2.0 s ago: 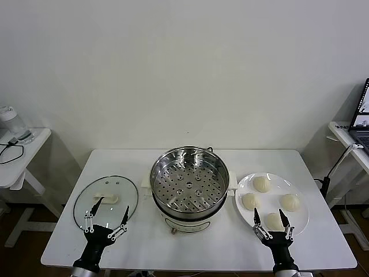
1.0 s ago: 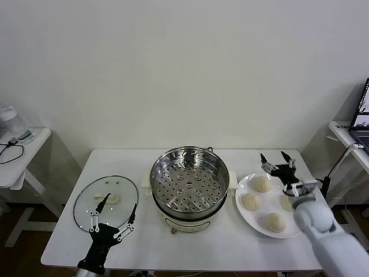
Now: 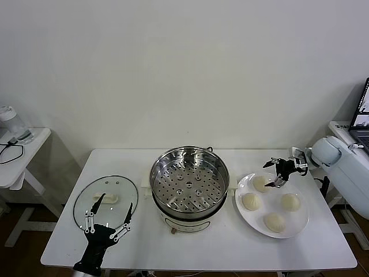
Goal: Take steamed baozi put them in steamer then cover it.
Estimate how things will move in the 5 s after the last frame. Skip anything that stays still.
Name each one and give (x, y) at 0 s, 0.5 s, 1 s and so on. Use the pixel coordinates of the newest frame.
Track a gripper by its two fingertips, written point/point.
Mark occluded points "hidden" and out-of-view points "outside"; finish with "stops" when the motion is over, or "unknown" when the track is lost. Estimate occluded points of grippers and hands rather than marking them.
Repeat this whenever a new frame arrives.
white baozi: (262, 184) (262, 184) (262, 184) (252, 178) (227, 164) (203, 149) (195, 160) (189, 168) stops
robot's right gripper: (269, 171)/(272, 190) (268, 175)/(273, 193) (263, 177)/(269, 193) (260, 170)/(267, 184) (226, 138)/(238, 150) (196, 149)/(212, 156) (188, 163)/(205, 167) (183, 166)/(202, 170) (195, 151)/(215, 160) (241, 157)/(252, 176) (253, 183)/(261, 202)

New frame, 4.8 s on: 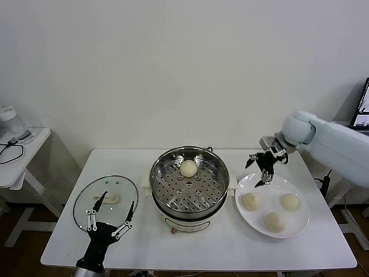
white baozi: (251, 201) (251, 201) (251, 201) (251, 199) (248, 167) (216, 169) (183, 171) (176, 179) (171, 186) stops
robot's left gripper: (105, 194)/(133, 203) (101, 193)/(130, 202) (95, 190)/(124, 198) (95, 190)/(124, 198) (98, 189)/(128, 198) (104, 188)/(132, 197) (109, 186)/(138, 195) (109, 185)/(138, 194) (108, 185)/(137, 194) (108, 185)/(138, 195) (107, 187)/(137, 197)
robot's right gripper: (252, 173)/(260, 193) (253, 190)/(260, 210) (251, 193)/(257, 211) (254, 189)/(259, 204) (243, 156)/(251, 171) (206, 151)/(214, 166) (181, 165)/(189, 181) (172, 175)/(180, 192) (171, 173)/(180, 192) (213, 155)/(222, 175) (262, 184)/(274, 205)

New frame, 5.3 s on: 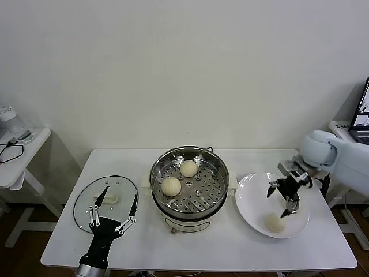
white baozi: (275, 222) (275, 222) (275, 222) (258, 196) (240, 170) (215, 174) (201, 190) (196, 197) (194, 198) stops
robot's right gripper: (272, 199)/(286, 220) (274, 211)/(287, 232) (273, 216)/(284, 234) (268, 198)/(279, 215) (239, 161)/(254, 175) (205, 171)/(224, 178) (195, 191)/(214, 192) (188, 200)/(208, 198) (187, 183)/(211, 185) (252, 152)/(267, 171) (293, 180)/(302, 199)

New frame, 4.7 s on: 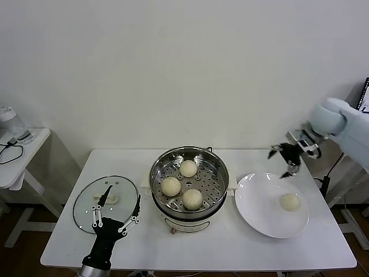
white baozi: (290, 202) (290, 202) (290, 202) (287, 193) (246, 169) (218, 164) (211, 172) (211, 177) stops
robot's left gripper: (110, 188)/(139, 197) (109, 189)/(138, 198) (106, 189)/(136, 198) (108, 189)/(138, 198) (111, 188)/(140, 198) (110, 186)/(139, 195) (108, 185)/(138, 194) (106, 184)/(136, 194) (105, 184)/(135, 193) (102, 181)/(132, 190) (98, 176)/(125, 186)
robot's right gripper: (275, 161)/(286, 181) (296, 187)/(305, 207) (293, 195)/(300, 213) (289, 186)/(294, 200) (250, 151)/(258, 165) (216, 157)/(225, 171) (210, 166)/(219, 179) (209, 170)/(219, 183) (207, 167)/(220, 184) (187, 152)/(196, 173) (211, 92)/(195, 112)

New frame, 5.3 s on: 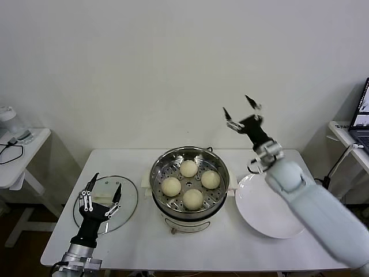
glass lid with white handle: (106, 204) (106, 204) (106, 204) (106, 204) (106, 204) (106, 204) (105, 205) (96, 195) (104, 168) (146, 166) (176, 172)
robot's left gripper: (97, 175)/(121, 186) (99, 185)/(115, 199) (100, 193)/(109, 206) (100, 189)/(107, 202) (101, 183)/(106, 195) (102, 183)/(106, 192) (103, 188)/(104, 190) (93, 179)/(94, 181) (93, 151)/(94, 152) (136, 140)/(138, 142) (170, 148)/(171, 151)
robot's right gripper: (251, 98)/(228, 109) (285, 145)/(260, 148) (289, 168)/(264, 168) (288, 176)/(263, 176) (289, 179)/(264, 178) (289, 177)/(264, 177) (287, 177)/(263, 177) (286, 176)/(262, 176) (287, 177)/(262, 177) (285, 180)/(261, 180) (285, 182)/(261, 181)

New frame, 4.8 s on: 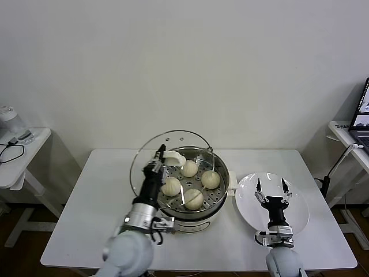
glass lid with white handle: (172, 170) (182, 175) (187, 178) (190, 179) stops
robot's left gripper: (160, 144)/(161, 147) (176, 151)/(177, 154) (182, 154)/(182, 157) (187, 155)/(187, 157) (189, 156)/(189, 159) (190, 157)/(190, 159) (190, 157)/(190, 159) (190, 157)/(190, 159) (189, 152)/(189, 163) (185, 154)/(187, 171) (152, 145)/(165, 164)

